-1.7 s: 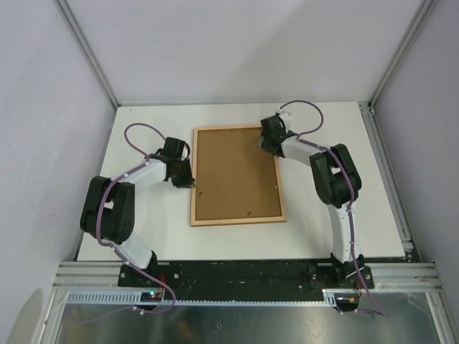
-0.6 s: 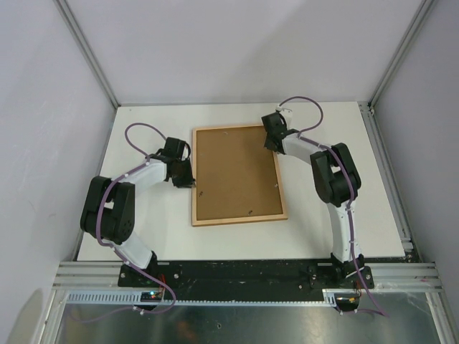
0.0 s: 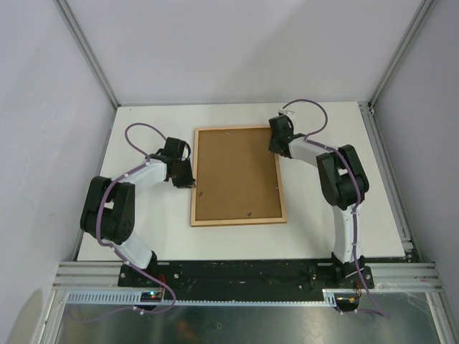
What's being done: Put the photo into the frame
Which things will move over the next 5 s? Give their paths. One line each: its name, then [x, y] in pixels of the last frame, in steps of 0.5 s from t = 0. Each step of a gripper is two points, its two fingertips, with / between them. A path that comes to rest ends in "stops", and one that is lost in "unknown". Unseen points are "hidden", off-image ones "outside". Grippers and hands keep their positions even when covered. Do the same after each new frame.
robot's left gripper: [192, 187]/[195, 186] [192, 191]/[199, 190] [191, 195]/[201, 195] [192, 195]/[201, 195] [193, 195]/[200, 195] [193, 195]/[200, 195] [193, 195]/[198, 194] [193, 195]/[197, 194] [193, 196]/[199, 194] [190, 165]/[203, 161] [187, 161]/[200, 157]
robot's right gripper: [273, 148]/[277, 149] [275, 151]/[278, 151] [275, 151]/[278, 151] [273, 152]/[278, 152] [270, 157]/[279, 158] [274, 165]/[279, 165] [276, 165]/[279, 165] [276, 165]/[279, 165] [276, 165]/[279, 165] [273, 168]/[276, 168] [272, 173]/[274, 173]

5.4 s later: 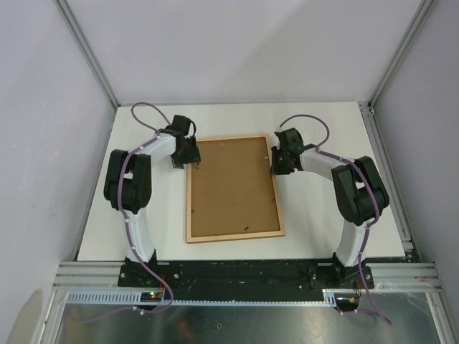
robot's right gripper: [272, 173]/[274, 173] [272, 174]/[275, 174] [272, 173]/[275, 173] [272, 173]/[275, 173] [272, 173]/[275, 173] [268, 173]/[281, 173] [270, 190]/[283, 190] [274, 197]/[285, 198] [275, 197]/[283, 197] stops

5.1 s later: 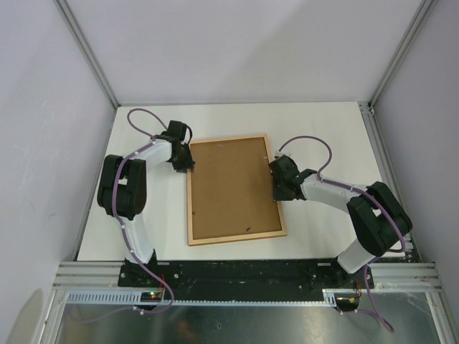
wooden picture frame: [232, 186] [234, 185] [234, 185] [234, 185] [234, 185] [236, 181] [237, 177] [238, 180] [239, 181] stops
robot's left gripper: [188, 171]/[191, 170] [183, 167]/[195, 164] [184, 116]/[198, 114] [193, 129]/[196, 128] [200, 131]/[200, 131] [191, 145]/[191, 145] [176, 181]/[176, 181] [178, 194]/[178, 194] [181, 195]/[181, 195] [182, 192]/[182, 192] [180, 179]/[183, 177]
robot's right gripper: [276, 197]/[280, 197] [278, 190]/[283, 189] [285, 179]/[295, 180] [281, 223]/[281, 223] [279, 234]/[279, 234] [290, 213]/[290, 213] [295, 180]/[295, 180] [298, 179]/[307, 181] [284, 172]/[297, 173] [283, 164]/[297, 165] [289, 165]/[304, 166]

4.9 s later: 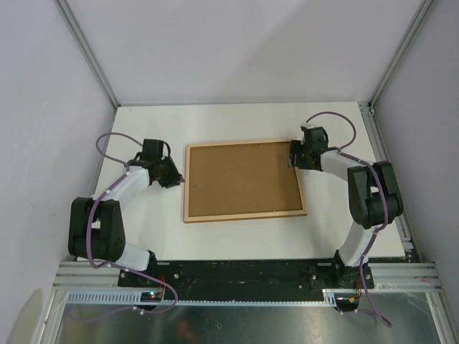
wooden picture frame: [242, 179] [239, 180] [234, 181] stops
robot's left gripper: [180, 182]/[183, 180] [182, 171]/[186, 169] [179, 171]/[183, 168] [176, 170]/[179, 168] [172, 172]/[175, 170] [170, 179]/[175, 175] [163, 184]/[175, 177] [168, 188]/[180, 182] [169, 189]/[181, 184] stops
robot's right gripper: [289, 165]/[303, 166] [281, 167]/[295, 168] [275, 172]/[289, 173] [276, 172]/[289, 171] [279, 169]/[287, 168] [283, 168]/[286, 168] [282, 168]/[287, 168] stops

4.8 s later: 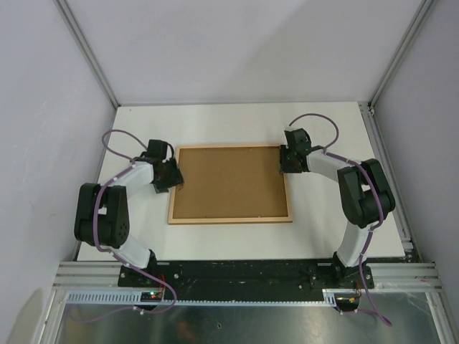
robot's left gripper: [169, 190]/[182, 184] [171, 192]/[184, 188] [172, 191]/[182, 188] [171, 189]/[180, 186] [172, 187]/[177, 185] [172, 187]/[176, 185] [173, 187]/[176, 185] [173, 187]/[176, 185] [173, 187]/[176, 185] [172, 188]/[176, 187] [170, 174]/[179, 170]
robot's right gripper: [281, 170]/[288, 170] [280, 171]/[288, 171] [279, 171]/[287, 171] [279, 171]/[287, 171] [279, 171]/[287, 171] [279, 171]/[286, 171] [277, 171]/[286, 171] [282, 170]/[286, 170] [278, 170]/[289, 171] [278, 167]/[291, 168] [284, 178]/[293, 179]

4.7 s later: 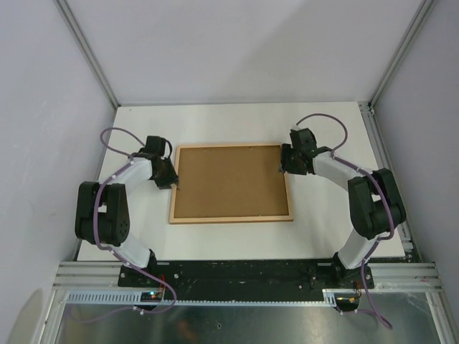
wooden picture frame: [231, 181] [231, 181] [231, 181] [232, 182] [234, 179] [235, 178] [237, 175] [239, 173] [234, 167] [231, 157] [237, 142]
robot's left gripper: [171, 186]/[177, 184] [173, 173]/[184, 169] [214, 174]/[231, 179] [260, 206]/[273, 228] [270, 220]/[278, 244] [262, 212]/[268, 230] [259, 202]/[263, 214] [262, 204]/[262, 207] [261, 197]/[262, 200] [267, 163]/[270, 166] [273, 127]/[276, 130]
robot's right gripper: [281, 170]/[292, 171] [285, 183]/[293, 184] [286, 184]/[289, 185] [289, 186]/[290, 186] [293, 181]/[293, 181] [293, 181]/[294, 181] [294, 181]/[295, 181] [295, 177]/[295, 177] [292, 161]/[308, 165] [328, 134]/[346, 144] [329, 135]/[346, 146]

